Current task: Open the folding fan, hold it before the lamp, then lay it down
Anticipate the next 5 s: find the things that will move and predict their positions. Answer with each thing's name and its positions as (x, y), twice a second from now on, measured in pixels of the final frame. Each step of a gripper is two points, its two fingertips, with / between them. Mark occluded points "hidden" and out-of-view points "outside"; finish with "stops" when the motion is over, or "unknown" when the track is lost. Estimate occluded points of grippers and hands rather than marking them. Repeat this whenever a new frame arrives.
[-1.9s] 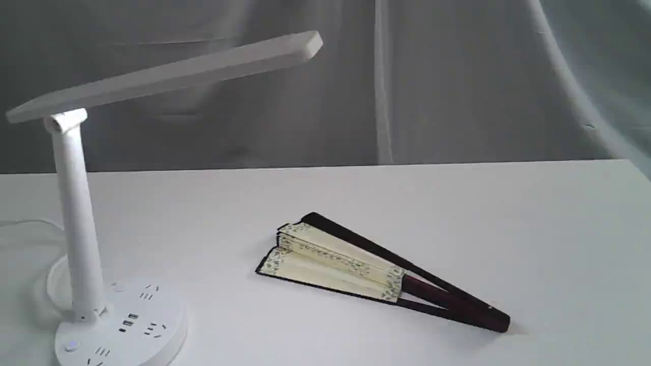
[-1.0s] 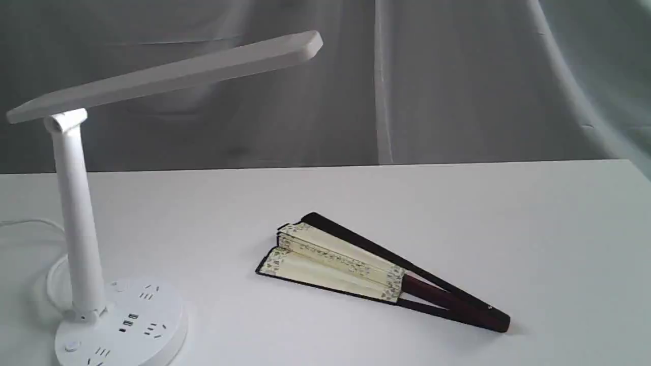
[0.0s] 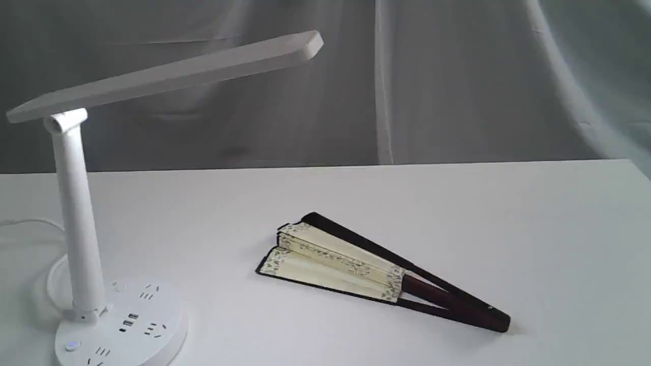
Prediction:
robot's left gripper: outside outside (8, 335)/(9, 335) (130, 331)/(130, 331) (196, 334)/(197, 334) (240, 326)/(241, 326) (256, 299)/(258, 299) (250, 292)/(251, 292) (251, 297)/(252, 297) stops
robot's right gripper: outside outside (548, 221)/(570, 223) (490, 266)/(508, 268) (453, 228)/(468, 232) (439, 232)/(455, 234) (421, 263)/(442, 265) (401, 262)/(420, 266) (388, 260)/(405, 267) (376, 257)/(391, 266) (377, 257)/(382, 260)

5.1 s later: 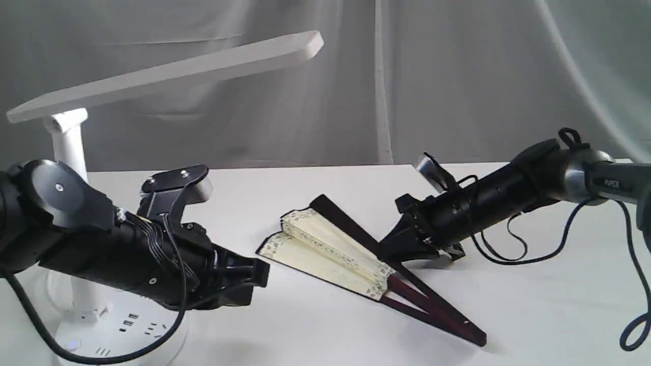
paper folding fan: (359, 265) (353, 253) (350, 239) (350, 239) (350, 239) (348, 233) (341, 215) (340, 212) (338, 214) (325, 226) (315, 232)
robot's left gripper: (251, 297)/(253, 297) (223, 288)/(224, 288) (184, 300)/(185, 301) outside (198, 307)/(198, 307) (171, 272)/(171, 272) (169, 332)/(193, 300) (241, 314)/(248, 266) (264, 264)/(266, 220) (282, 261)/(278, 216) (279, 254)/(275, 220)
robot's right gripper: (377, 256)/(381, 259) (371, 246)/(374, 248) (369, 232)/(372, 235) (369, 232)/(372, 234) (369, 232)/(372, 234) (368, 229)/(371, 231) (359, 204)/(361, 207) (358, 199)/(360, 202) (357, 207)/(359, 210) (328, 217)/(330, 221) (325, 216)/(327, 220)

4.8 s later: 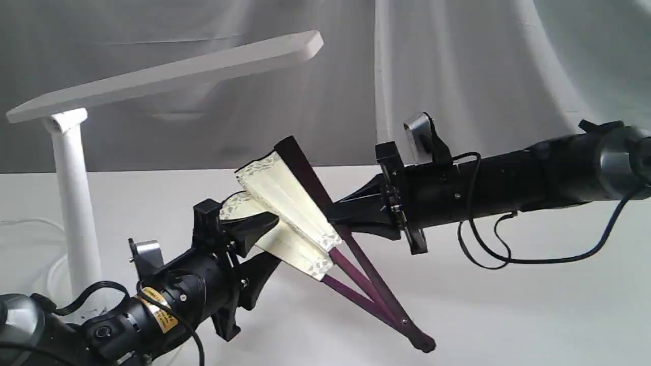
paper folding fan: (316, 233) (313, 231) (313, 234) (307, 237) (304, 239) (307, 246) (317, 249) (321, 243) (330, 230) (352, 212) (376, 193)
robot's left gripper: (282, 257)/(278, 221) (275, 245)/(273, 225) (272, 247)/(268, 215) (269, 241)/(265, 218) (268, 241)/(264, 217) (267, 231)/(267, 228) (283, 236)/(283, 235) (285, 236)/(285, 235) (282, 235)/(282, 233) (284, 237)/(284, 235) (285, 231)/(285, 229)
robot's right gripper: (325, 218)/(327, 222) (324, 215)/(327, 219) (325, 217)/(327, 221) (323, 218)/(325, 222) (316, 220)/(319, 225) (316, 221)/(319, 225) (311, 205)/(320, 224) (315, 203)/(320, 214) (329, 197)/(331, 201) (383, 175)/(384, 179) (459, 161)/(460, 166)

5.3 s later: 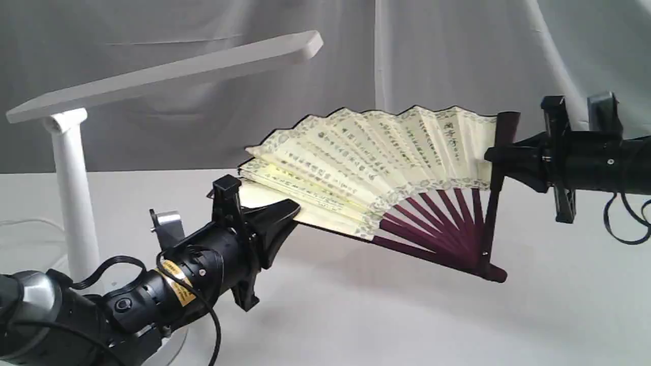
paper folding fan: (389, 182) (403, 170) (414, 170) (407, 169) (398, 169) (381, 167) (351, 167) (320, 174) (294, 159) (295, 157) (285, 160)
robot's left gripper: (297, 213)/(297, 212) (296, 215)/(296, 213) (300, 216)/(300, 215) (303, 217)/(302, 216) (298, 223)/(298, 221) (265, 221)/(264, 219) (226, 228)/(225, 226) (180, 240)/(179, 238) (141, 244)/(140, 242) (140, 246)/(139, 244) (111, 267)/(110, 265)
robot's right gripper: (486, 164)/(488, 169) (533, 164)/(534, 170) (572, 167)/(573, 174) (582, 174)/(583, 182) (582, 172)/(583, 180) (530, 166)/(530, 174) (511, 163)/(512, 171) (497, 145)/(497, 154) (500, 118)/(501, 127) (504, 110)/(506, 120) (505, 107)/(507, 116)

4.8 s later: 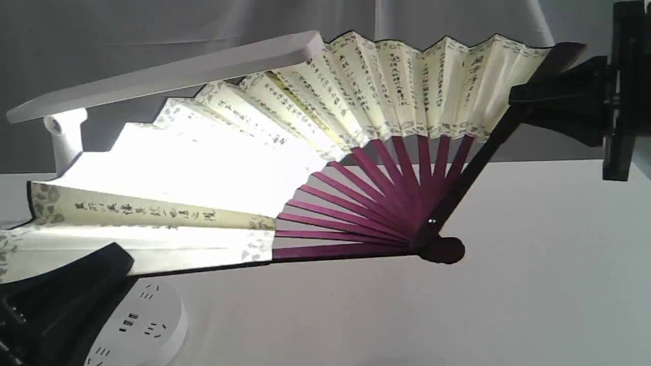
paper folding fan: (290, 162) (277, 157) (277, 158) (281, 169) (295, 168) (328, 189) (361, 192) (377, 216) (389, 233) (398, 242) (399, 242)
robot's left gripper: (129, 263)/(128, 261) (103, 266)/(102, 264) (105, 269)/(104, 267) (113, 277)/(112, 275) (141, 246)/(141, 244) (178, 263)/(177, 261) (228, 242)/(228, 240) (262, 246)/(262, 245) (271, 275)/(271, 273) (278, 278)/(278, 276) (277, 279)/(277, 277)
robot's right gripper: (506, 108)/(507, 117) (502, 104)/(504, 114) (502, 104)/(504, 114) (502, 122)/(504, 131) (502, 137)/(504, 147) (504, 159)/(506, 168) (525, 184)/(527, 193) (533, 209)/(536, 217) (531, 232)/(534, 240) (536, 241)/(539, 249) (536, 245)/(541, 257)

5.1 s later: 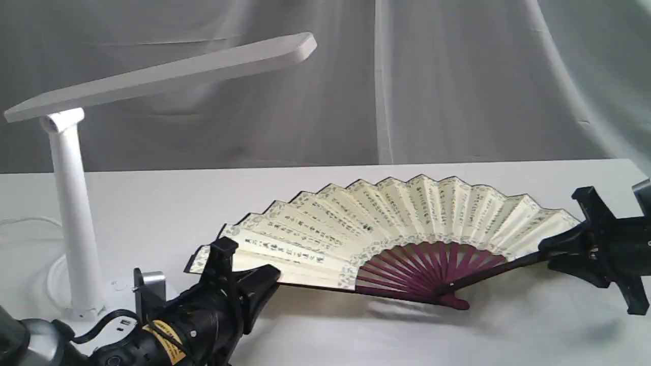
paper folding fan: (399, 242) (398, 251) (400, 259) (398, 268) stops
robot's left gripper: (277, 279)/(277, 277) (275, 291)/(275, 289) (280, 312)/(285, 281) (264, 339)/(280, 306) (256, 347)/(280, 319) (239, 317)/(261, 309) (166, 236)/(170, 236) outside outside outside outside
robot's right gripper: (537, 249)/(546, 266) (530, 253)/(552, 288) (551, 239)/(573, 276) (542, 260)/(566, 300) (521, 271)/(549, 307) (522, 273)/(554, 296) (505, 283)/(535, 296) (525, 299)/(552, 309) (569, 287)/(587, 291) (632, 250)/outside outside

